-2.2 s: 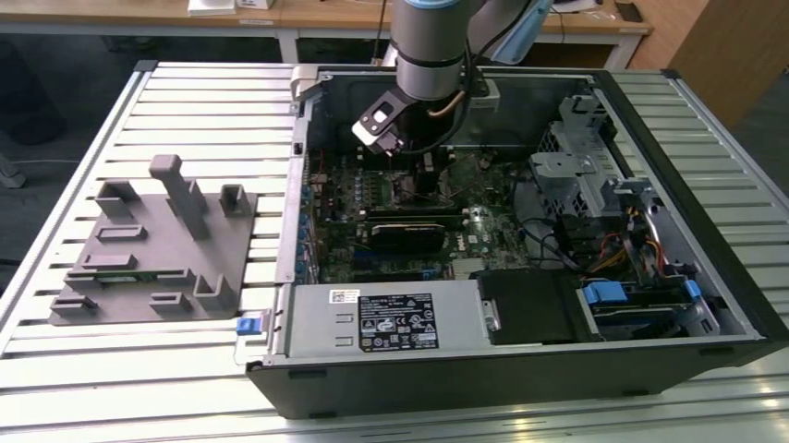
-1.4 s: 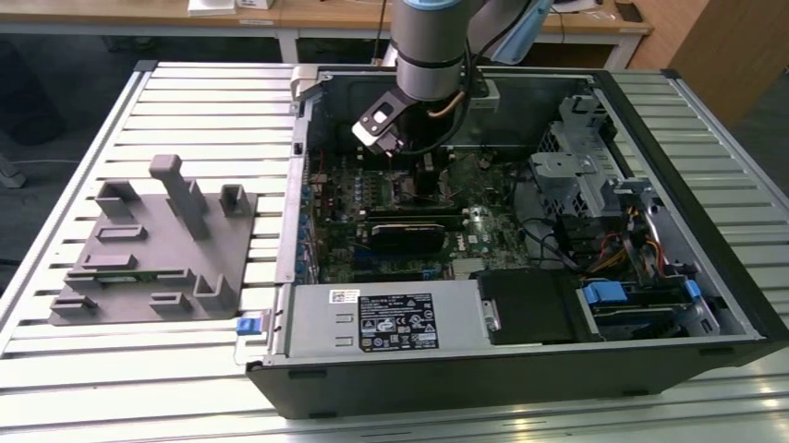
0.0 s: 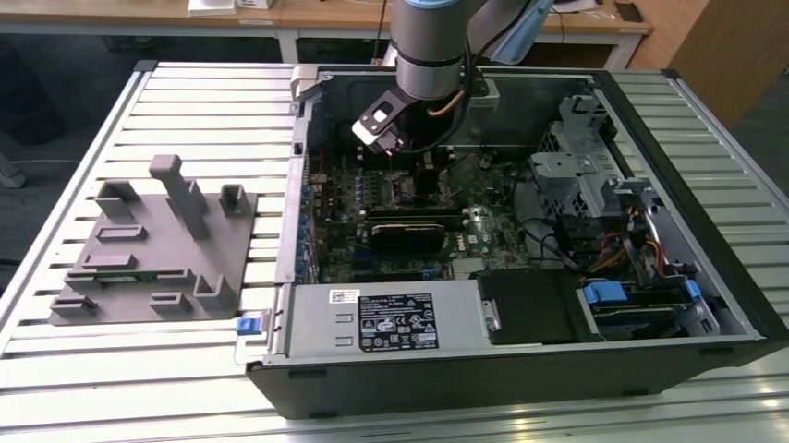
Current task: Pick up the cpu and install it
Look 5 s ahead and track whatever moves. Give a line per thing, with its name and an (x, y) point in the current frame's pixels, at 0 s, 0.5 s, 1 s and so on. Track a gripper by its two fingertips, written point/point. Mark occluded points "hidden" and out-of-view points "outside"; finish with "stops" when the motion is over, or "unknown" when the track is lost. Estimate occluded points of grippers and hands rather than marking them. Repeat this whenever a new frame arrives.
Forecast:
gripper: (420, 204)/(416, 178) (420, 204)/(416, 177) (420, 204)/(416, 177) (420, 204)/(416, 177) (420, 204)/(416, 178) (420, 205)/(416, 178) (420, 203)/(416, 176) (420, 197)/(417, 175) (419, 193)/(417, 179) (419, 187)/(418, 183) (419, 185)/(418, 184)

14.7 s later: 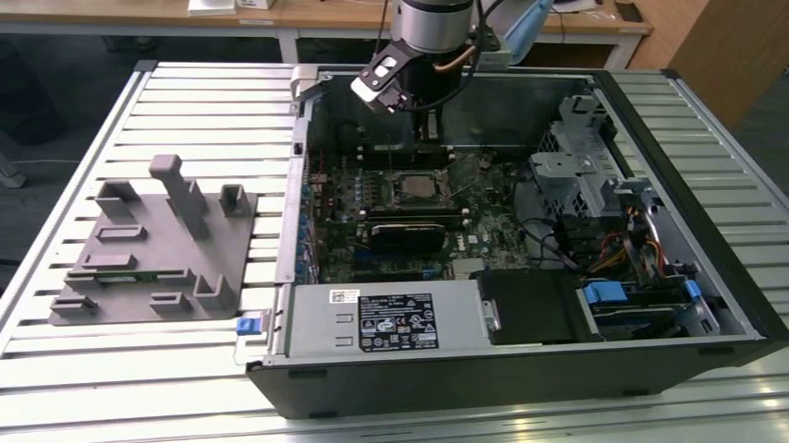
gripper: (421, 165)/(421, 164) (421, 165)/(421, 164) (421, 164)/(421, 163) (421, 164)/(421, 163) (421, 163)/(421, 162) (422, 161)/(421, 160) (422, 157)/(422, 156) (423, 151)/(423, 150) (429, 151)/(429, 150) (444, 151)/(444, 150) (452, 153)/(452, 152)

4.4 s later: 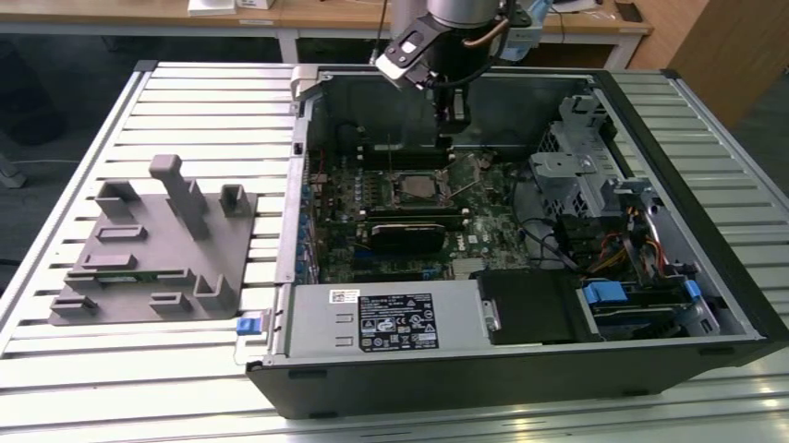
gripper: (441, 151)/(441, 150) (452, 152)/(452, 151) (453, 157)/(453, 156) (463, 157)/(462, 156) (470, 158)/(470, 157) (474, 158)/(474, 157) (479, 159)/(478, 158) (486, 160)/(485, 159) (489, 162)/(488, 161) stops

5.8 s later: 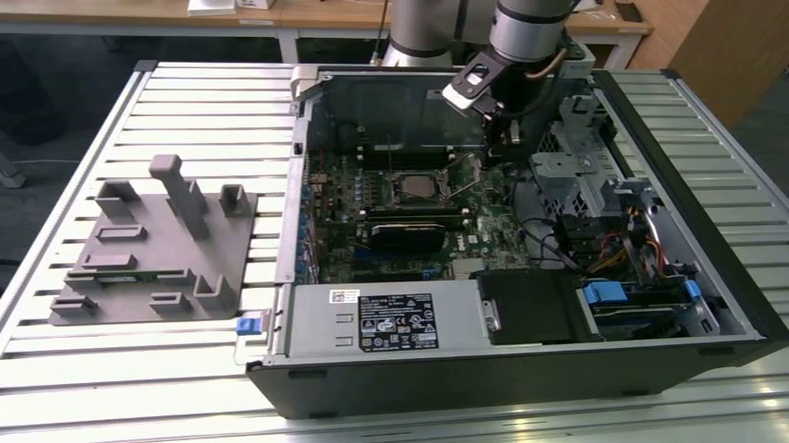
metal CPU socket cover: (461, 175) (461, 174) (460, 174) (458, 172) (455, 171) (453, 169) (449, 168) (443, 167) (429, 180) (420, 187) (420, 187)
gripper: (488, 169)/(488, 168) (485, 169)/(484, 168) (481, 169)/(481, 168) (481, 169)/(480, 168) (477, 169)/(477, 168) (473, 169)/(472, 168) (465, 169)/(465, 168) (455, 169)/(455, 168) (443, 170)/(443, 169) (432, 171)/(432, 170) (423, 172)/(423, 171)

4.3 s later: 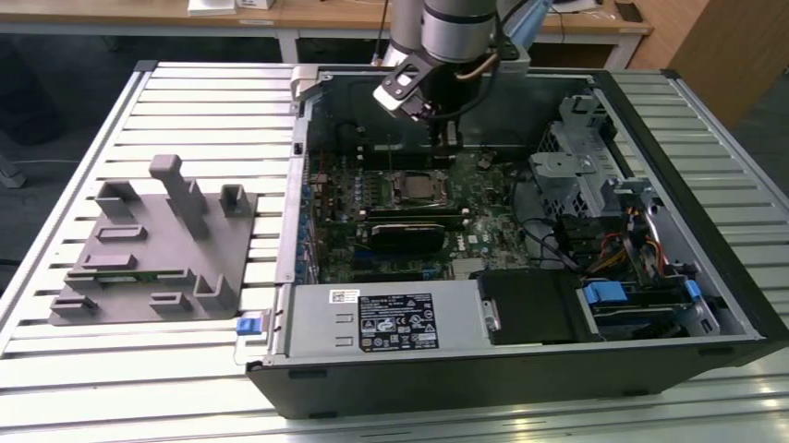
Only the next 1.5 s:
gripper: (436, 170)/(436, 169) (426, 171)/(426, 170) (420, 173)/(419, 172) (415, 176)/(415, 175)

